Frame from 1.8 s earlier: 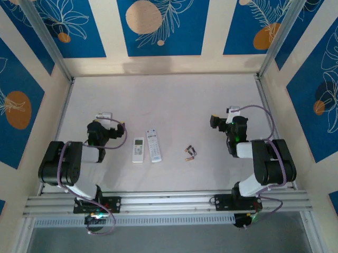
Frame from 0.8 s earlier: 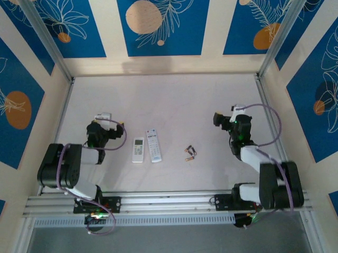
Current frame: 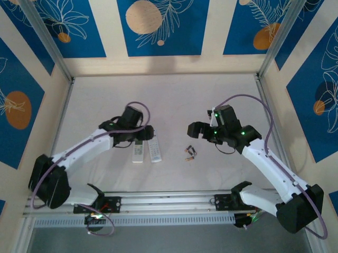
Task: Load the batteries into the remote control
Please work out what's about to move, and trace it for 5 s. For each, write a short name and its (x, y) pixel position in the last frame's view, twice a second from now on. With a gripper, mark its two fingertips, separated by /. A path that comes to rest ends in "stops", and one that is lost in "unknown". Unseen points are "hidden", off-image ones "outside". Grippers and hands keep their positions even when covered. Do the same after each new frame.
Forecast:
long white remote control: (154, 145) (154, 145) (155, 145) (156, 145) (167, 117) (178, 91) (182, 83) (183, 88) (174, 102) (172, 106) (172, 99)
white battery cover: hidden hidden hidden hidden hidden hidden hidden (185, 100) (179, 113) (177, 116) (179, 110)
robot's left gripper: (136, 134)/(150, 133) (148, 138)/(160, 136) (147, 141)/(159, 140) (151, 142)/(159, 141) (163, 117)/(171, 116) (180, 84)/(182, 82) (184, 79)/(184, 77) (169, 83)/(177, 79) (170, 88)/(174, 86) (174, 94)/(175, 93) (172, 81)/(173, 81)
robot's right gripper: (190, 131)/(207, 135) (191, 131)/(209, 136) (194, 131)/(212, 136) (195, 132)/(213, 137) (194, 115)/(207, 123) (184, 106)/(189, 107) (177, 103)/(178, 102) (180, 103)/(185, 102) (173, 121)/(180, 116) (172, 123)/(186, 115) (188, 105)/(199, 108)

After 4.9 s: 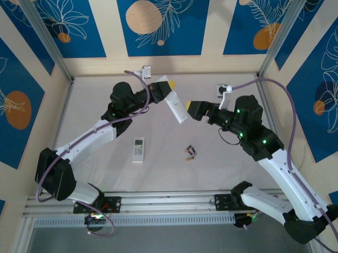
long white remote control: (172, 100) (172, 99) (169, 98) (166, 98) (166, 99) (165, 101) (164, 102) (163, 103) (162, 104) (162, 105) (163, 108)
white battery cover: (179, 111) (178, 110) (175, 109) (172, 109) (171, 109) (168, 110) (167, 111) (165, 112) (164, 113) (165, 114) (166, 117)
robot's left gripper: (173, 83)/(174, 83) (173, 79)/(174, 79) (170, 82)/(172, 83) (168, 83)/(170, 83) (169, 84)/(171, 85) (170, 87)/(172, 89) (170, 95)/(172, 97) (165, 91)/(167, 92) (167, 90)/(169, 92) (167, 91)/(170, 93) (169, 95)/(171, 97)
robot's right gripper: (187, 103)/(201, 104) (181, 104)/(187, 111) (176, 101)/(184, 112) (170, 104)/(178, 115) (171, 104)/(180, 117) (169, 107)/(178, 120) (170, 117)/(179, 129) (169, 120)/(179, 133) (165, 110)/(172, 122) (165, 110)/(172, 121) (167, 114)/(172, 122)

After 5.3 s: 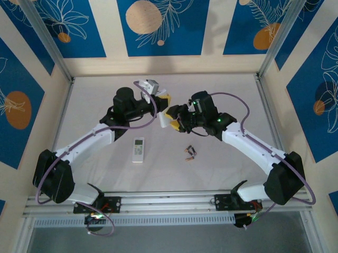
long white remote control: (163, 108) (157, 106) (147, 115) (154, 112) (165, 105) (173, 112) (173, 122) stops
white battery cover: (166, 118) (167, 134) (172, 147) (173, 148) stops
robot's left gripper: (168, 95)/(170, 97) (162, 94)/(165, 96) (152, 102)/(154, 102) (160, 99)/(162, 98) (157, 97)/(163, 97) (125, 97)/(143, 107) (127, 113)/(144, 124) (128, 113)/(144, 124) (131, 114)/(146, 126) stops
robot's right gripper: (167, 115)/(171, 122) (168, 124)/(173, 131) (172, 136)/(182, 144) (155, 121)/(169, 113) (155, 120)/(163, 115) (170, 122)/(178, 120) (169, 128)/(179, 126) (169, 120)/(181, 119) (193, 139)/(202, 139) (195, 147)/(201, 146) (192, 150)/(196, 149)

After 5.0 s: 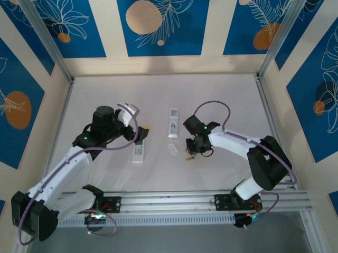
copper and black battery: (190, 159) (190, 159) hidden hidden hidden hidden (193, 170) (193, 170) (193, 169) (194, 169) hidden
robot's left gripper: (133, 115)/(148, 127) (133, 115)/(148, 127) (134, 115)/(148, 127) (134, 115)/(148, 127) (134, 116)/(149, 128) (134, 116)/(149, 128) (134, 116)/(149, 128) (135, 116)/(149, 128) (141, 118)/(152, 133) (141, 118)/(152, 133) (138, 117)/(151, 131)
robot's right gripper: (192, 150)/(196, 149) (187, 155)/(192, 153) (185, 159)/(189, 151) (187, 162)/(189, 154) (187, 163)/(188, 158) (187, 162)/(188, 160) (179, 145)/(187, 141) (194, 161)/(203, 163) (193, 166)/(198, 167) (194, 166)/(196, 167) (183, 133)/(184, 134)

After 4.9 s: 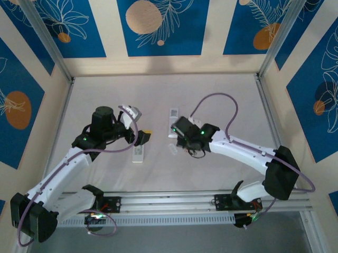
robot's left gripper: (139, 117)/(151, 131) (132, 115)/(147, 128) stops
robot's right gripper: (185, 140)/(187, 141) (174, 120)/(175, 121) (172, 122)/(174, 122) (172, 125)/(174, 125) (171, 125)/(174, 126) (172, 121)/(175, 121) (172, 126)/(175, 126) (172, 126)/(175, 126) (173, 126)/(175, 126) (175, 120)/(177, 120) (173, 123)/(175, 124)

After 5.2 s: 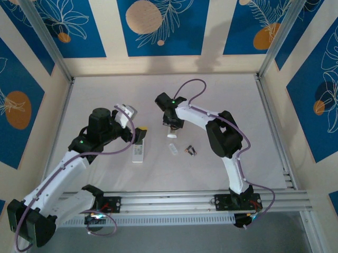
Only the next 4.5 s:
robot's left gripper: (131, 114)/(146, 128) (131, 114)/(146, 128) (131, 114)/(146, 128) (131, 114)/(146, 128) (131, 114)/(146, 127) (131, 114)/(146, 128) (131, 114)/(146, 128) (131, 114)/(146, 128) (131, 114)/(146, 127) (139, 122)/(154, 124)
robot's right gripper: (173, 124)/(175, 124) (172, 124)/(174, 125) (171, 126)/(174, 127) (172, 127)/(174, 127) (172, 125)/(174, 125) (172, 122)/(174, 122) (172, 124)/(174, 125) (172, 124)/(175, 125) (170, 125)/(175, 126) (174, 119)/(179, 119)

